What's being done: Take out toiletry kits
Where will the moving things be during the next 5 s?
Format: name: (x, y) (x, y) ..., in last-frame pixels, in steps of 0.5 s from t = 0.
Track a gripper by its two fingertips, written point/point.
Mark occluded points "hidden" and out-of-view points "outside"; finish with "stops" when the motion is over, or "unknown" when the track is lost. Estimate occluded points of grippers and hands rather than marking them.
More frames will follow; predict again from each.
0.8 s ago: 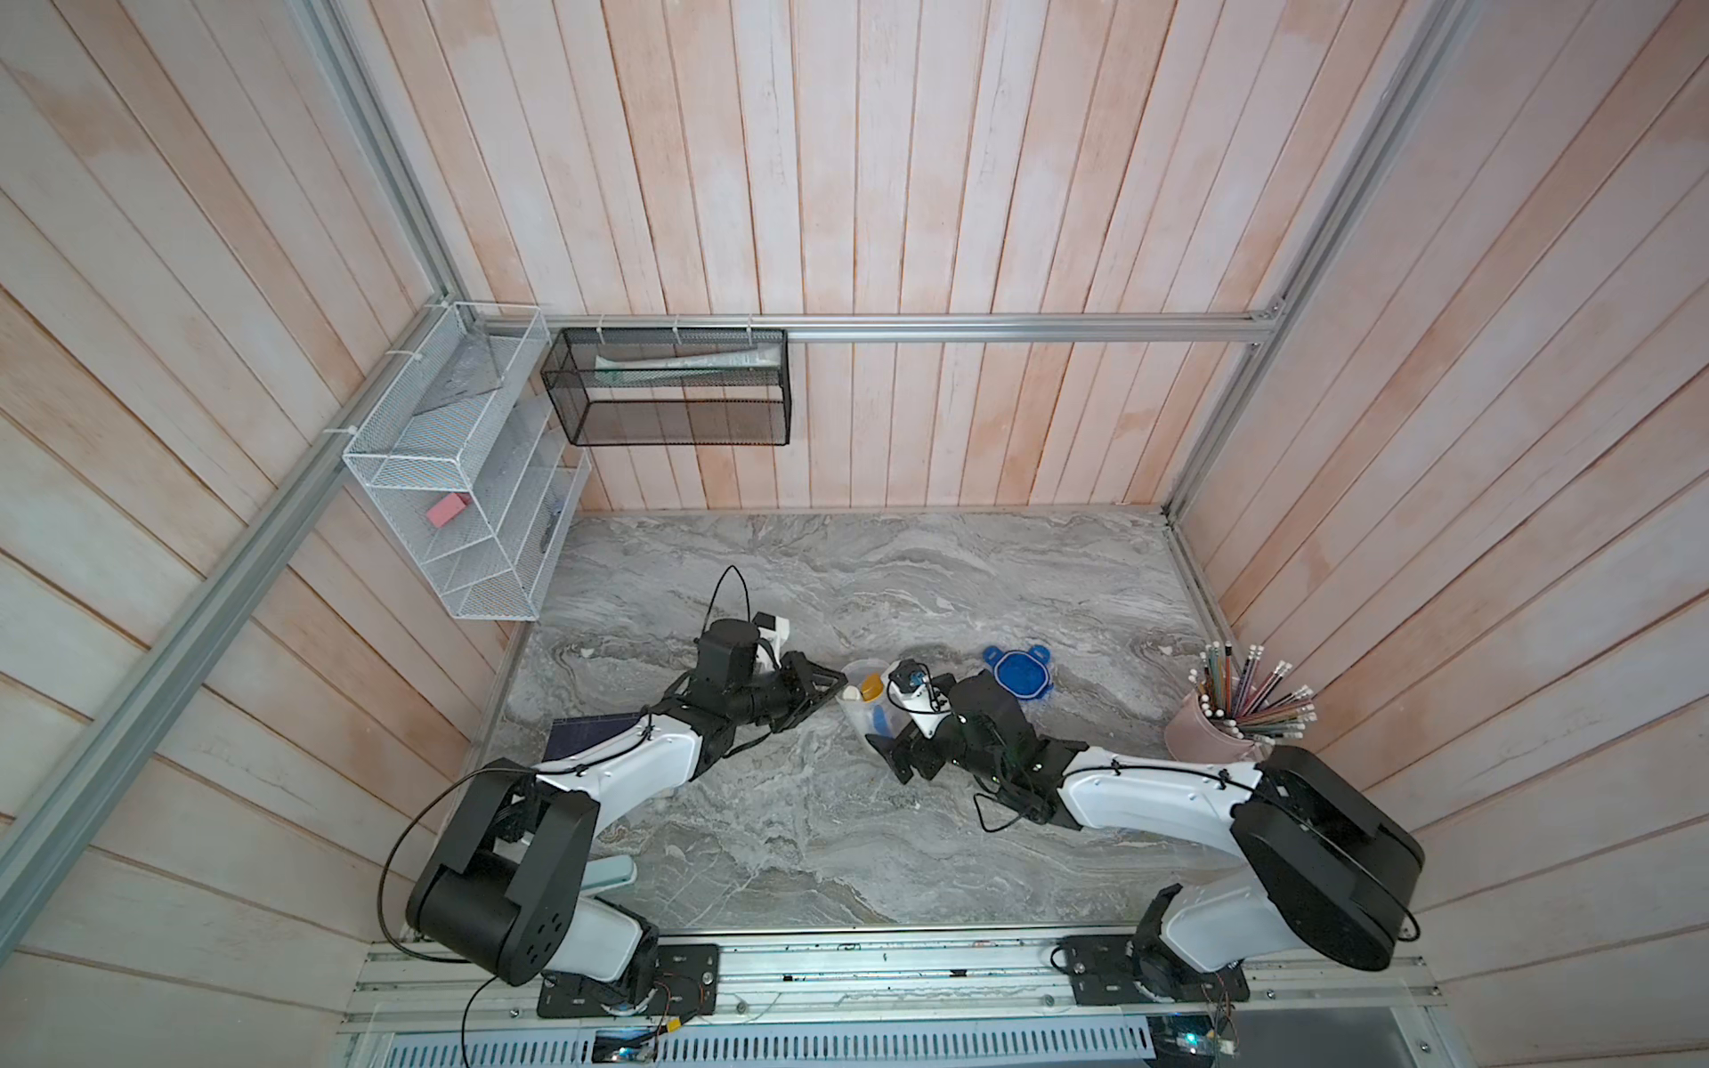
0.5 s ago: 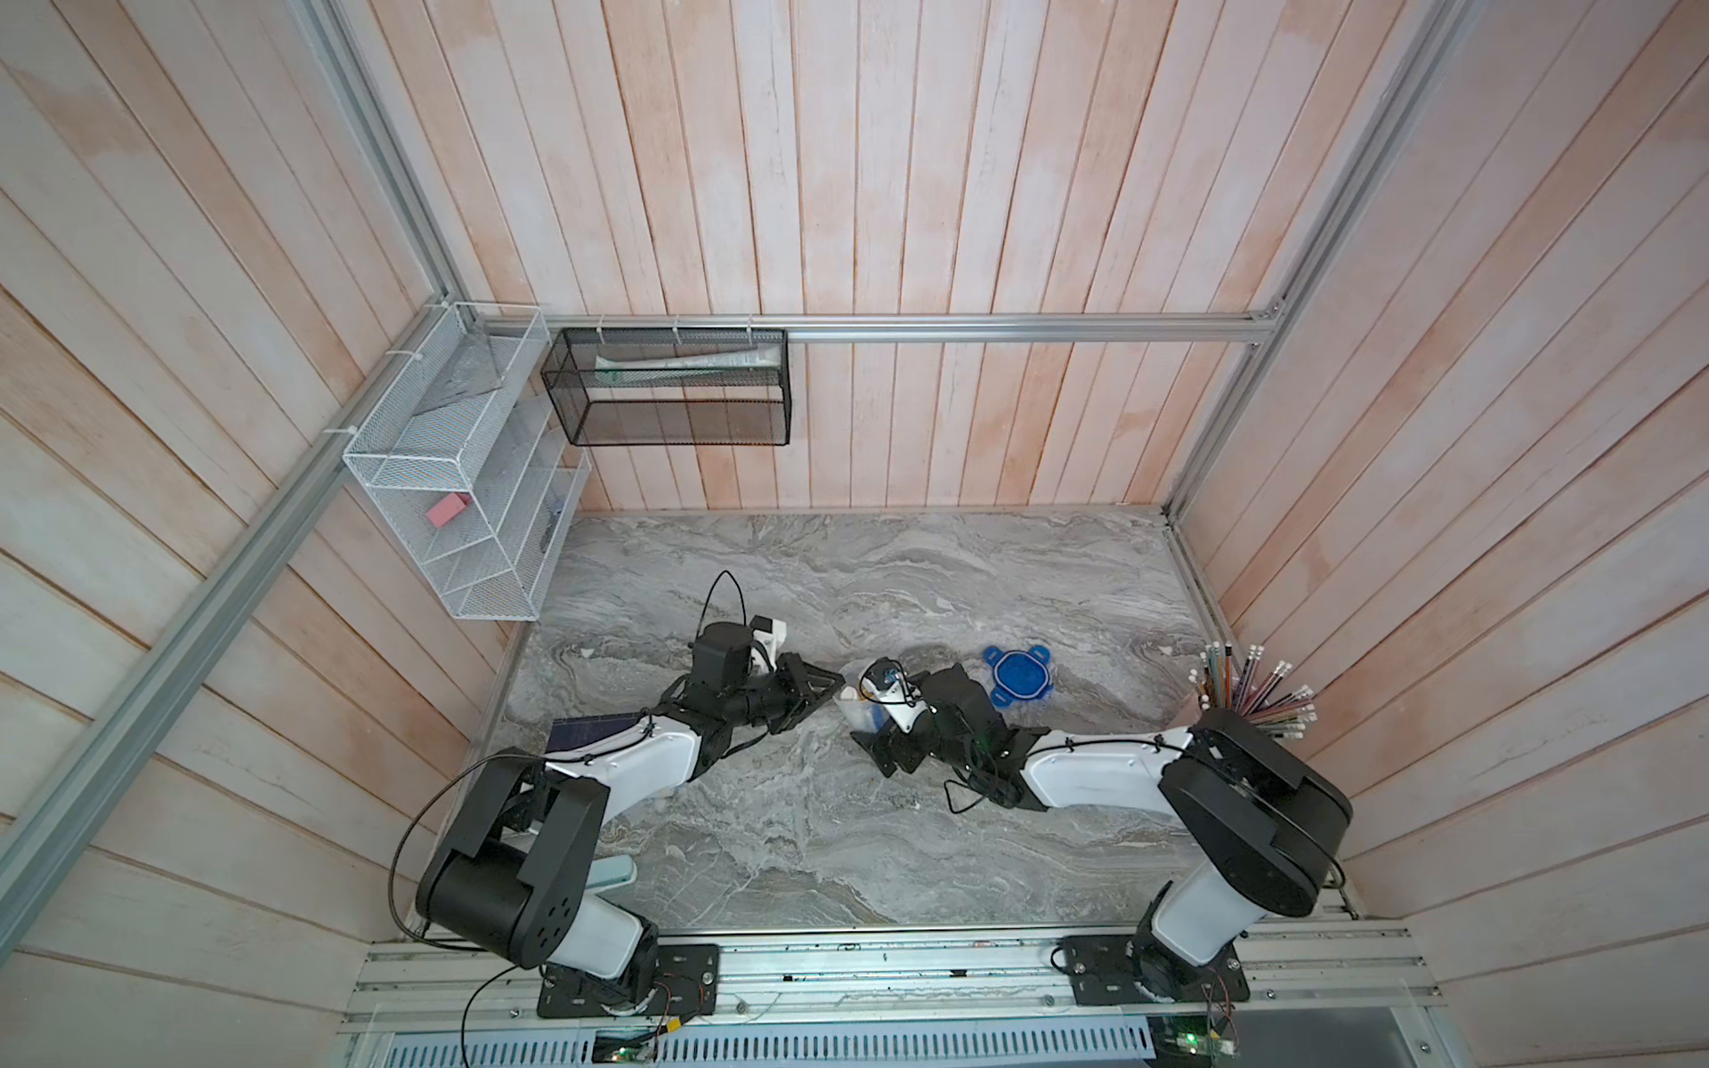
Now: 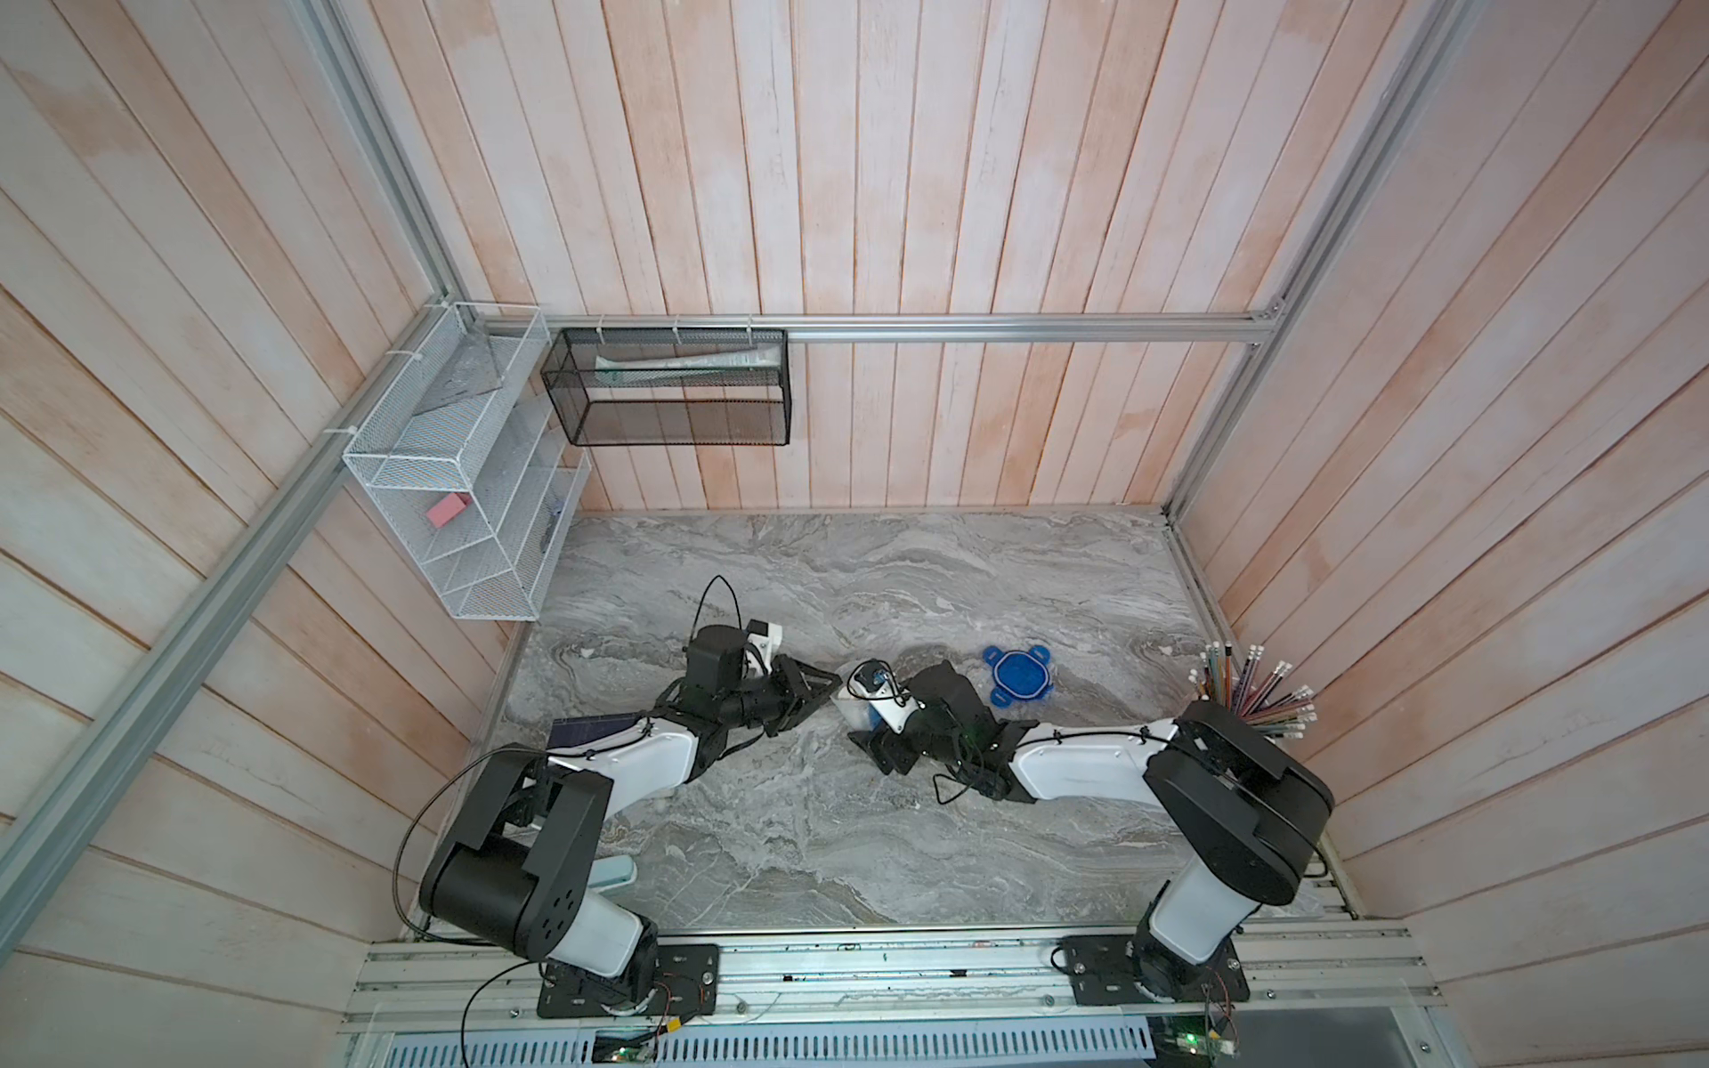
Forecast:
clear plastic container: (865, 708) (884, 732) (922, 747) (942, 751) (937, 760) (929, 765) (919, 764) (911, 758) stops
white bottle with orange cap: hidden hidden (945, 756) (947, 754) (936, 763) (926, 765) (916, 759) (908, 745) stops
blue toothbrush packet: (873, 718) hidden (935, 761) (934, 759) (933, 766) (922, 771) (911, 774) (903, 764) stops
robot's left gripper: (835, 689)/(842, 680) (811, 704)/(837, 675) (797, 714)/(825, 685) (796, 719)/(826, 690) (811, 734)/(853, 704) (817, 733)/(862, 706) (843, 709)/(897, 695) (845, 694)/(911, 687) (849, 708)/(910, 696) (857, 713)/(917, 698) (858, 728)/(915, 710)
robot's right gripper: (851, 736)/(879, 698) (867, 770)/(899, 737) (905, 782)/(942, 751) (920, 769)/(958, 736) (922, 782)/(958, 749) (885, 763)/(935, 724) (906, 754)/(960, 723) (921, 826)/(976, 791) (929, 812)/(986, 784) (900, 799)/(949, 768) (897, 784)/(940, 759)

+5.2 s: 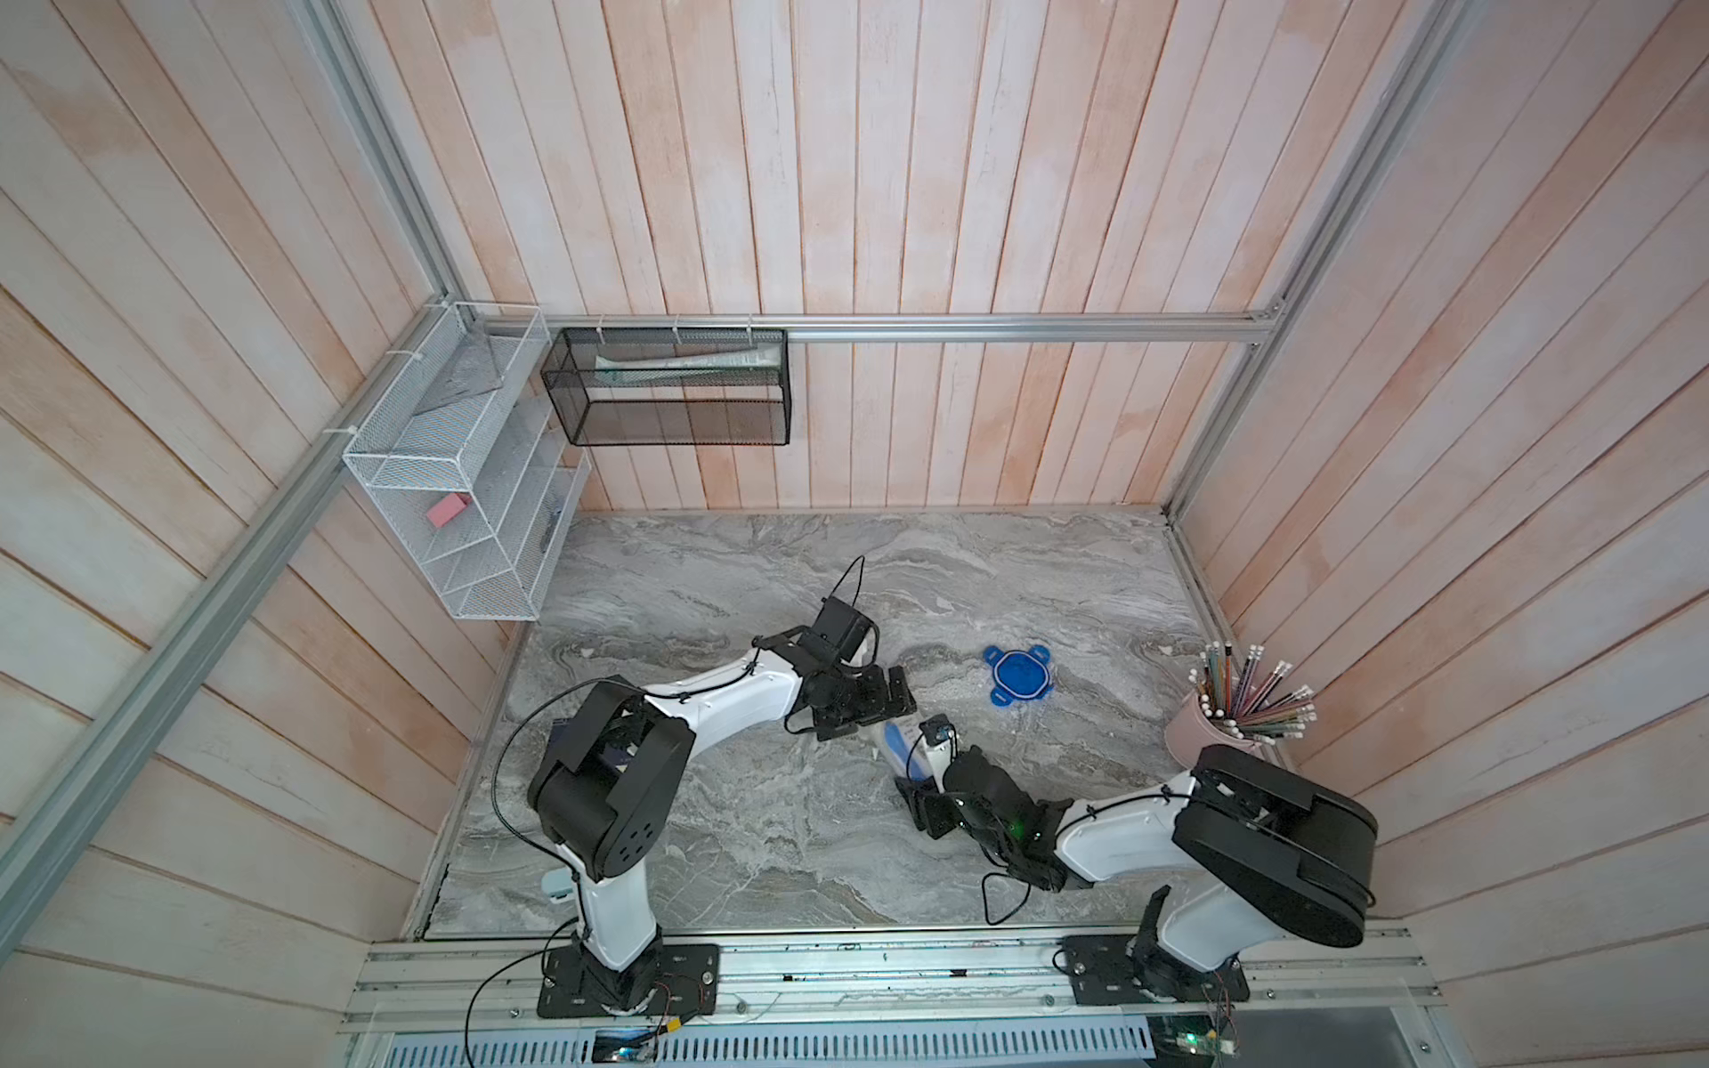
clear plastic container: (908, 748) (879, 740) (873, 717) (908, 698) (924, 687) stops
white bottle with orange cap: (905, 737) (871, 734) (843, 722) (821, 723) stops
white bottle with orange cap: hidden hidden (865, 708) (849, 677) (841, 666) stops
blue toothbrush packet: (903, 753) (873, 748) (858, 723) stops
robot's left gripper: (858, 726)/(915, 707) (843, 717)/(897, 695) (834, 697)/(886, 673) (809, 676)/(860, 650) (795, 673)/(847, 647) (796, 673)/(847, 647) (796, 675)/(847, 648) (793, 677)/(843, 649) (788, 675)/(840, 648) (680, 615)/(748, 603) (621, 671)/(688, 660)
robot's right gripper: (899, 780)/(933, 760) (876, 784)/(913, 762) (893, 784)/(932, 767) (921, 798)/(960, 784) (957, 767)/(997, 761) (960, 714)/(1003, 711) (952, 718)/(993, 714) (935, 736)/(994, 729) (947, 718)/(1008, 712) (1031, 630)/(1105, 633) (1076, 662)/(1149, 671)

